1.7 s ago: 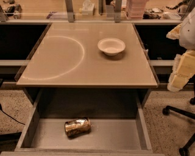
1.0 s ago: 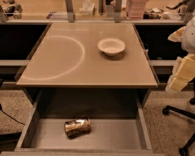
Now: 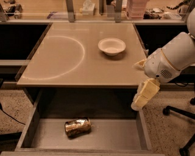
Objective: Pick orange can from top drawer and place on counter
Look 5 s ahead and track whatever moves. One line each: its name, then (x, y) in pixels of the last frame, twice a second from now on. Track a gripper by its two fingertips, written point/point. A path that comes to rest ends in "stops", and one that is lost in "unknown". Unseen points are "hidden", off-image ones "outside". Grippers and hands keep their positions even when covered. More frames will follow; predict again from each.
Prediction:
robot gripper: (134, 108)/(133, 66) (128, 116)/(127, 71) (119, 123)/(120, 78) (110, 129)/(112, 84) (101, 135)/(105, 91) (97, 136)/(102, 96) (94, 138)/(100, 101) (92, 140)/(99, 104) (90, 140)/(97, 104) (85, 141)/(93, 105) (78, 144)/(87, 107)

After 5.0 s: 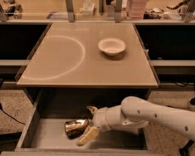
orange can: (78, 127) (78, 127) (75, 129) (73, 131) (72, 132) (75, 124) (78, 115) (78, 102) (77, 91) (79, 75) (80, 66)
robot gripper: (78, 144)/(87, 107) (73, 144)/(82, 111) (72, 139)/(79, 116) (72, 135)/(77, 120) (72, 136)/(77, 122) (75, 128)/(80, 115) (79, 120)/(82, 107) (79, 106)/(82, 93) (78, 94)/(81, 80) (79, 78)/(82, 65) (80, 68)/(83, 56)

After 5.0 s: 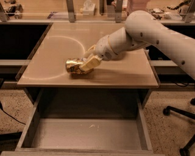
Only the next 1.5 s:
robot gripper: (80, 68)/(83, 56) (80, 67)/(83, 56) (81, 69)/(85, 52) (81, 73)/(87, 46)

